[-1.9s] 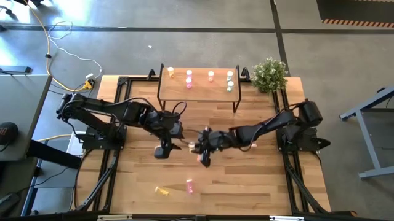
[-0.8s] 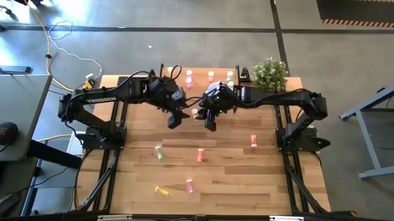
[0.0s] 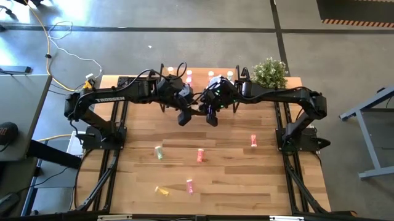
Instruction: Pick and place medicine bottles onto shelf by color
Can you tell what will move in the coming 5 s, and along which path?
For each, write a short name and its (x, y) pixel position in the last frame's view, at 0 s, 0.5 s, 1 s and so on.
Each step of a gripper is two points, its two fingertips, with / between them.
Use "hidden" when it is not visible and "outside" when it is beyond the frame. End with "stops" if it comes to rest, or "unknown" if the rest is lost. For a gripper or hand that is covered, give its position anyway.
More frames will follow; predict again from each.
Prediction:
yellow medicine bottle: (196, 108) (196, 109) (196, 109) (196, 108) (190, 103) (177, 90) (173, 86) (172, 84) stops
robot's left gripper: (198, 105)/(200, 113) (198, 107)/(199, 112) (198, 107)/(199, 112) (198, 107)/(199, 112) (191, 98)/(192, 103) (176, 85)/(179, 89) (172, 81)/(174, 84) (170, 79)/(172, 82) (171, 80)/(173, 83) (171, 79)/(174, 83) (170, 76)/(175, 82)
robot's right gripper: (197, 114)/(197, 111) (197, 114)/(197, 112) (197, 114)/(197, 112) (196, 114)/(197, 109) (199, 108)/(200, 100) (199, 96)/(201, 88) (203, 77)/(207, 69) (204, 72)/(209, 64) stops

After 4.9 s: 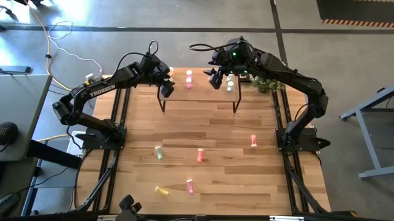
robot's left gripper: (170, 77)/(175, 83) (163, 79)/(167, 86) (164, 94)/(169, 100) (170, 114)/(177, 119) (181, 134)/(188, 140) (189, 149)/(196, 154) (195, 156)/(202, 161) (195, 156)/(201, 161) (195, 154)/(199, 158) (195, 155)/(198, 157) (194, 157)/(196, 160)
robot's right gripper: (205, 72)/(209, 64) (206, 74)/(210, 66) (208, 76)/(213, 69) (214, 74)/(220, 68) (223, 77)/(229, 73) (224, 79)/(231, 74) (224, 78)/(230, 74) (224, 79)/(231, 74) (224, 79)/(231, 74) (225, 80)/(231, 75) (227, 83)/(234, 77)

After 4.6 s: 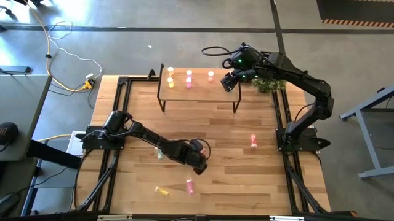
red medicine bottle: (201, 154) hidden hidden hidden hidden (206, 115) (207, 106) (209, 97) (210, 91) stops
robot's left gripper: (195, 155)/(198, 158) (194, 158)/(196, 161) (193, 161)/(195, 164) (197, 158)/(199, 161) (201, 139)/(203, 142) (202, 118)/(205, 122) (205, 102)/(208, 106) (208, 93)/(211, 96) (210, 91)/(213, 94) stops
robot's right gripper: (225, 80)/(231, 75) (228, 83)/(234, 78) (230, 87)/(236, 81) (229, 96)/(233, 90) (225, 102)/(226, 96) (216, 96)/(217, 90) (211, 88)/(214, 81) (211, 87)/(214, 80) (211, 86)/(216, 80) stops

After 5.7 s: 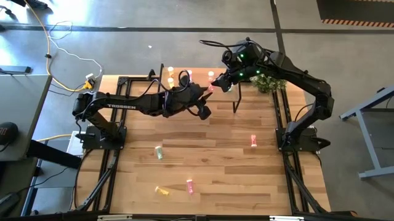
robot's left gripper: (210, 89)/(212, 92) (210, 89)/(212, 92) (209, 89)/(213, 95) (199, 88)/(204, 96) (187, 78)/(190, 86) (181, 73)/(184, 79) (180, 78)/(184, 84) (181, 78)/(184, 84) (181, 78)/(184, 84) (181, 78)/(184, 84) (178, 89)/(181, 94)
robot's right gripper: (212, 84)/(216, 81) (213, 84)/(215, 82) (213, 83)/(216, 81) (216, 75)/(219, 73) (213, 71)/(216, 67) (211, 84)/(212, 79) (209, 87)/(210, 82) (209, 89)/(209, 84) (210, 88)/(210, 82) (208, 86)/(210, 80) (208, 80)/(210, 73)

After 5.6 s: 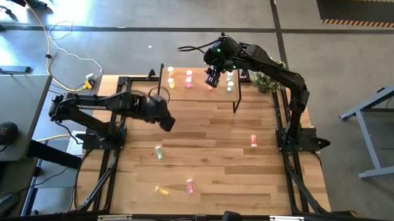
robot's left gripper: (163, 116)/(170, 120) (156, 135)/(164, 138) (153, 149)/(162, 150) (152, 153)/(161, 153) (155, 155)/(163, 153) (155, 155)/(163, 154) (158, 155)/(162, 155) (162, 156)/(165, 156) (175, 143)/(178, 144) (189, 115)/(191, 118) (195, 102)/(196, 105)
robot's right gripper: (206, 72)/(208, 66) (206, 73)/(209, 66) (207, 73)/(209, 66) (207, 73)/(209, 66) (207, 73)/(209, 66) (207, 73)/(209, 66) (207, 73)/(209, 66) (208, 73)/(210, 66) (210, 77)/(212, 70) (209, 82)/(211, 76) (202, 79)/(204, 73)

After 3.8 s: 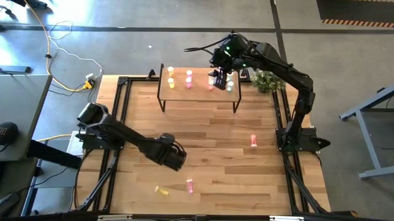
green medicine bottle: hidden hidden hidden (198, 92) (197, 86) (196, 81) (195, 75) (195, 75) (199, 75) (221, 77) (243, 79)
robot's left gripper: (169, 150)/(172, 152) (184, 125)/(186, 127) (193, 107)/(195, 110) (198, 94)/(198, 98) (198, 80)/(199, 84) (197, 77)/(198, 80) (197, 77)/(198, 80) (197, 77)/(198, 80) (197, 76)/(199, 82) stops
robot's right gripper: (209, 75)/(211, 68) (209, 80)/(211, 74) (205, 82)/(207, 77) (199, 74)/(202, 69) (199, 72)/(203, 68) (195, 71)/(200, 65) (192, 75)/(198, 69) (194, 73)/(197, 71) (195, 73)/(197, 70) (216, 64)/(219, 60) (245, 73)/(248, 70)

